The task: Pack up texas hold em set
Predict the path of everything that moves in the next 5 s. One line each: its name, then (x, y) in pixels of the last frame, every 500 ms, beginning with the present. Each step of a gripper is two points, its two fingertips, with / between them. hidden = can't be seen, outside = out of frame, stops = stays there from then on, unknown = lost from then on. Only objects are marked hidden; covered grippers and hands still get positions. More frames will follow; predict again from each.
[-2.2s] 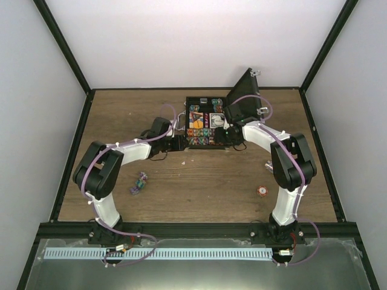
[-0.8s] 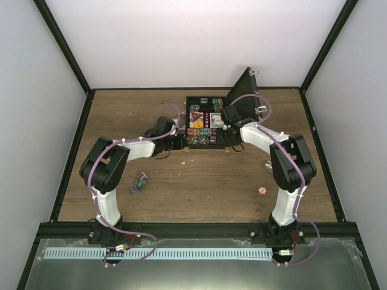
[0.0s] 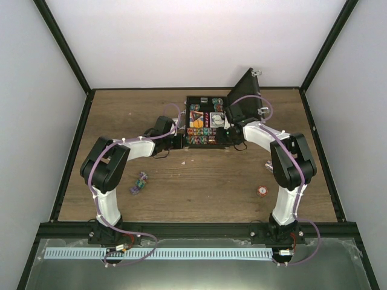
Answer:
robot's left gripper: (186, 141)/(186, 141) (186, 141)/(187, 141) (182, 136)/(191, 136) (183, 143)/(192, 143) (184, 142)/(192, 142) (184, 142)/(194, 143) (168, 124)/(184, 126) (149, 129)/(166, 127) (130, 142)/(149, 137) (85, 112)/(107, 103) (77, 123)/(101, 115)
robot's right gripper: (214, 140)/(223, 140) (214, 139)/(223, 140) (213, 139)/(222, 140) (213, 139)/(222, 140) (209, 139)/(218, 139) (207, 138)/(216, 139) (207, 140)/(220, 141) (206, 141)/(216, 142) (205, 134)/(221, 133) (160, 158)/(174, 151) (141, 173)/(151, 165)

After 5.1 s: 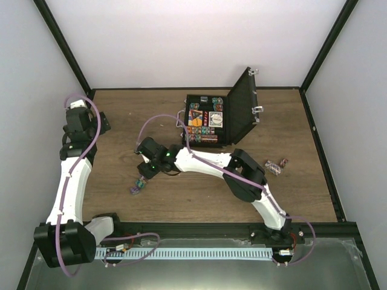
purple chip stack: (143, 176) hidden hidden hidden hidden hidden hidden hidden (215, 131) stops
robot's right gripper: (140, 173)/(150, 165) (137, 178)/(145, 171) (143, 174)/(146, 171) (183, 143)/(188, 141) (211, 126)/(216, 126) (214, 124)/(219, 124) (217, 125)/(221, 126) (215, 128)/(220, 128) (212, 128)/(220, 129) (196, 123)/(211, 121) (149, 183)/(161, 173)

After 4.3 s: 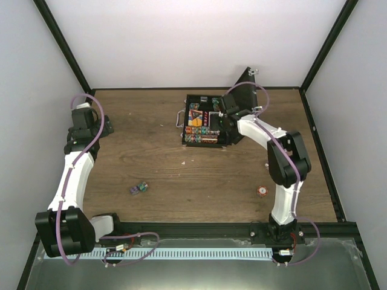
robot's right gripper: (210, 123)/(223, 124) (156, 165)/(169, 157) (141, 189)/(152, 177) (138, 188)/(148, 178) (141, 186)/(147, 179) (143, 183)/(147, 179) (210, 121)/(216, 121) (219, 131)/(225, 131) (220, 134)/(226, 135) (218, 136)/(224, 136) (218, 138)/(224, 138)

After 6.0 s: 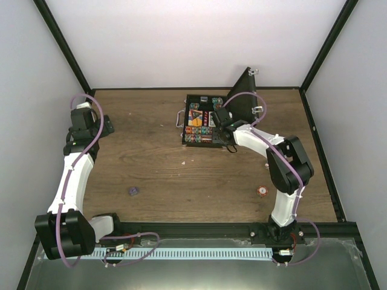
purple chip stack: (133, 191) (133, 191) (133, 191) (133, 191) (133, 191) (140, 178) hidden hidden hidden hidden hidden
robot's right gripper: (216, 136)/(227, 137) (211, 137)/(218, 137) (150, 184)/(154, 173) (138, 201)/(137, 187) (132, 198)/(131, 189) (136, 194)/(136, 190) (179, 117)/(183, 115) (202, 102)/(206, 101) (203, 104)/(207, 103) (202, 103)/(206, 103) (197, 102)/(200, 102)

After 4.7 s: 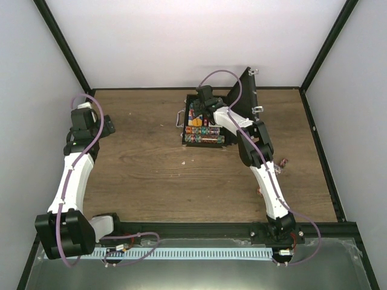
short brown chip stack: (284, 163) (284, 163) (284, 163) (284, 163) (284, 163) (284, 163) (284, 163) hidden hidden hidden (223, 93)
robot's right gripper: (200, 104)/(204, 103) (196, 103)/(199, 103) (195, 104)/(201, 103) (195, 97)/(205, 96) (206, 101)/(224, 98) (288, 118)/(306, 134) (276, 154)/(289, 173) (279, 158)/(290, 170) (282, 161)/(287, 166) (288, 137)/(292, 141) (219, 97)/(224, 96)

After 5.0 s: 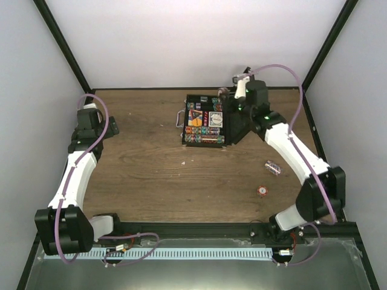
short brown chip stack: (223, 93) hidden hidden hidden hidden hidden (222, 131) stops
robot's right gripper: (222, 95)/(227, 94) (219, 122)/(224, 122) (222, 128)/(226, 128) (221, 128)/(225, 128) (220, 130)/(224, 130) (217, 131)/(225, 132) (218, 127)/(228, 127) (220, 128)/(222, 128) (220, 128)/(222, 128) (211, 123)/(220, 123) (270, 87)/(291, 98)

